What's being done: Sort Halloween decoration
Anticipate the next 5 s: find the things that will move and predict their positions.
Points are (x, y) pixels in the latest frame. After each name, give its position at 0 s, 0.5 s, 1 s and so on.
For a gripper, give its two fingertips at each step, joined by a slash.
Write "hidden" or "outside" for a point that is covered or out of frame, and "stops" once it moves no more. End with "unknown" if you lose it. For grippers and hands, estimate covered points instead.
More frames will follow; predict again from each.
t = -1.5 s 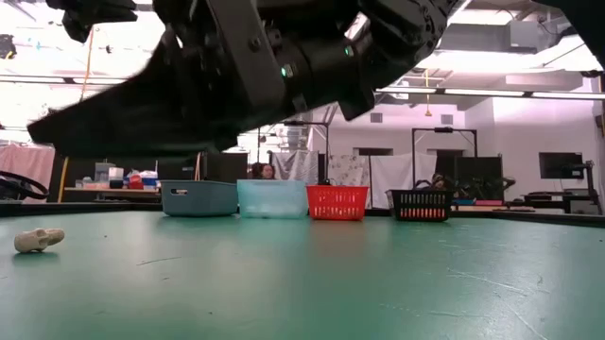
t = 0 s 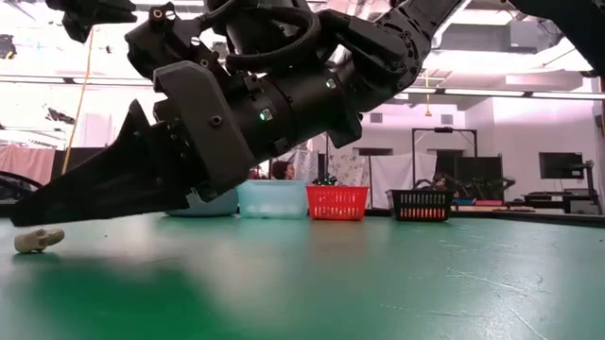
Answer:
robot's right gripper: (16, 213)/(46, 212) outside/(33, 250) (34, 274)/(41, 272) (51, 245)/(53, 246) (93, 129)/(95, 130) (183, 134)/(184, 134) (197, 142)/(205, 144) (157, 124)/(166, 130) (17, 23)/(34, 36) outside outside

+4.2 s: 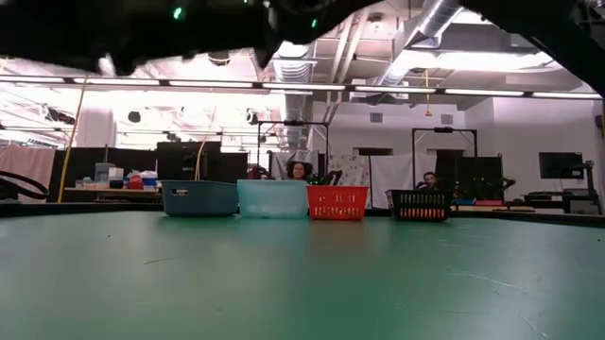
robot's left gripper: (136, 21)/(135, 13) (135, 26)/(134, 18) (134, 29)/(133, 21) (138, 43)/(138, 43) (94, 61)/(94, 61) outside outside outside outside outside outside
robot's right gripper: outside outside outside (7, 67)/(24, 86) (308, 5)/(308, 6) outside outside outside outside outside outside

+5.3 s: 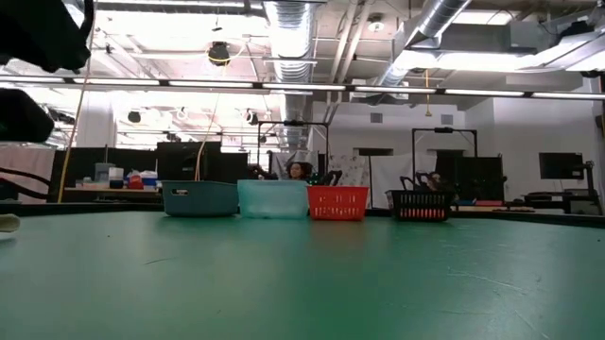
large ivory toy skull: (5, 223) (5, 223) (5, 223) (5, 223) (21, 224) (100, 225) (146, 225) (146, 225) (146, 225) (143, 225) (155, 224)
small ivory toy skull: hidden hidden (101, 233) (111, 233) (118, 232) (120, 232) (121, 232) (121, 232) (121, 232) hidden hidden
robot's left gripper: outside outside outside (21, 171)/(21, 171) outside (135, 215)/(135, 215) (160, 61)/(160, 61) outside outside outside outside
robot's right gripper: outside outside outside outside outside outside outside (195, 17)/(196, 20) (120, 149)/(146, 172) (106, 234)/(138, 244) (152, 263)/(160, 263)

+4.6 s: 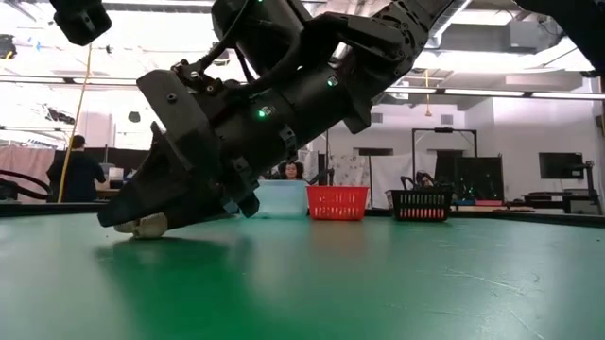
large ivory toy skull: (143, 225) (158, 224) (217, 150) (301, 126) (335, 161) (338, 162) (346, 167) (339, 158) (336, 153) (345, 140) (346, 127)
robot's left gripper: outside outside outside outside outside (120, 5)/outside (116, 16)/outside (115, 17)/outside (113, 24)/outside (125, 36)/(117, 4) (175, 43)/(175, 23)
robot's right gripper: (116, 242)/(146, 248) (145, 250)/(149, 250) (182, 136)/(183, 136) (286, 121)/(286, 121) (320, 163)/(320, 163) (313, 162)/(323, 163) (325, 170)/(339, 173) (312, 160)/(327, 168) (294, 138)/(304, 141) (331, 108)/(339, 113) (321, 119)/(328, 132)

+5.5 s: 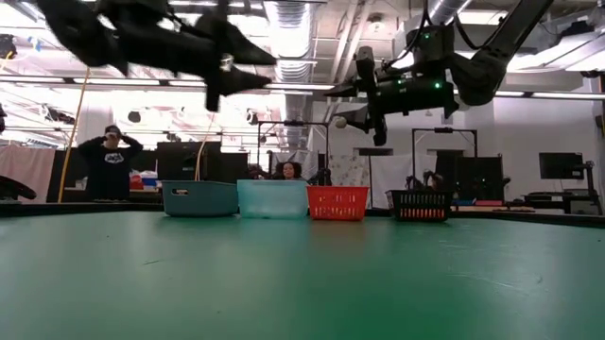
robot's left gripper: (263, 77)/(268, 60) (320, 111)/(329, 100) (321, 124)/(332, 116) (314, 82)/(315, 66) outside outside outside outside stops
robot's right gripper: (323, 94)/(330, 115) (322, 91)/(328, 113) (327, 96)/(333, 117) (329, 81)/(332, 101) (303, 65)/(305, 90) (182, 50)/(197, 82) outside/(28, 129) outside/(13, 207) outside/(0, 229) outside/(12, 265) outside/(4, 263)

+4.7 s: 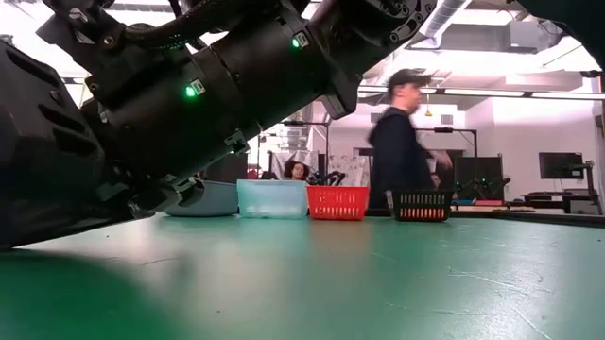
robot's right gripper: outside/(6, 270) outside (98, 127)/(105, 128) (199, 148)/(204, 149) (197, 150)/(207, 153) (108, 47)/(116, 73) outside outside outside outside (30, 195)/(75, 194)

